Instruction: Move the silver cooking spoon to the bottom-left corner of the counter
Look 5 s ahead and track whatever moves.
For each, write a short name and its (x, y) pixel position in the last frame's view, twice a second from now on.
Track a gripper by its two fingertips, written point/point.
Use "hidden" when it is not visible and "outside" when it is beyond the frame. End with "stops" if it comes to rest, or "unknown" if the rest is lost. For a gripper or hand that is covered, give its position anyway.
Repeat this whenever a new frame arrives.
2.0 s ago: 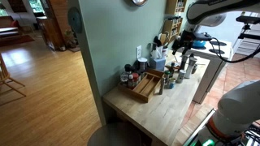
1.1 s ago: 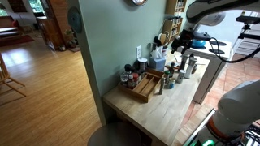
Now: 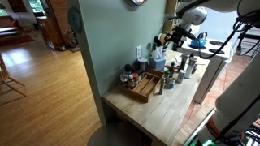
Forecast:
gripper: (174, 51)/(165, 46) (173, 50)/(164, 46) (177, 51)/(169, 44) (173, 50)/(167, 42) (169, 49)/(165, 41) (167, 48)/(164, 40) (166, 49)/(164, 40) (165, 49)/(164, 41) (164, 47)/(165, 39) (163, 48)/(164, 40) (163, 44)/(163, 41)

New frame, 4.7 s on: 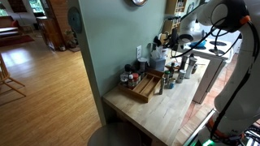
silver cooking spoon with black handle: (163, 46) (164, 46) (165, 44) (166, 41) (168, 37) (172, 34) (177, 34) (184, 41) (190, 48) (191, 50) (191, 52)
gripper: (163, 46)/(164, 40) (163, 42)/(163, 41) (165, 40)/(165, 40) (167, 35)/(168, 35) (172, 28)/(172, 28) (177, 21)/(177, 21) (184, 18)/(184, 18) (187, 26)/(187, 26) (191, 34)/(191, 34) (190, 37)/(189, 37) (190, 38)/(190, 37)

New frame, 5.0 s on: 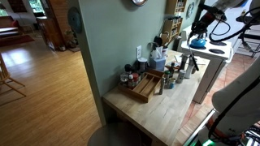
silver cooking spoon with black handle: (191, 52) (199, 54) (199, 55) (196, 54) (193, 55) (189, 59) (183, 65) (180, 69) (176, 77) (170, 86) (168, 90)
gripper: (190, 38)/(190, 37) (196, 40)/(195, 40) (191, 39)/(190, 39) (187, 37)/(187, 37) (186, 38)/(186, 38) (183, 45)/(182, 45) (177, 56)/(177, 56) (176, 59)/(175, 58) (170, 73)/(170, 73) (164, 85)/(163, 85) (162, 90)/(162, 90)

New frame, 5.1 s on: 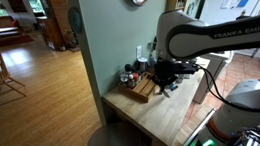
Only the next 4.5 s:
silver cooking spoon with black handle: (168, 91) (169, 97) (167, 102) (165, 105) (164, 108) (163, 110) stops
gripper: (162, 90)/(162, 90) (162, 97)/(161, 97) (160, 104)/(159, 104) (158, 107)/(158, 107) (156, 113)/(155, 113) (154, 115)/(154, 116) (155, 113)/(147, 116) (156, 102)/(141, 103) (170, 88)/(155, 85) (196, 77)/(180, 73)

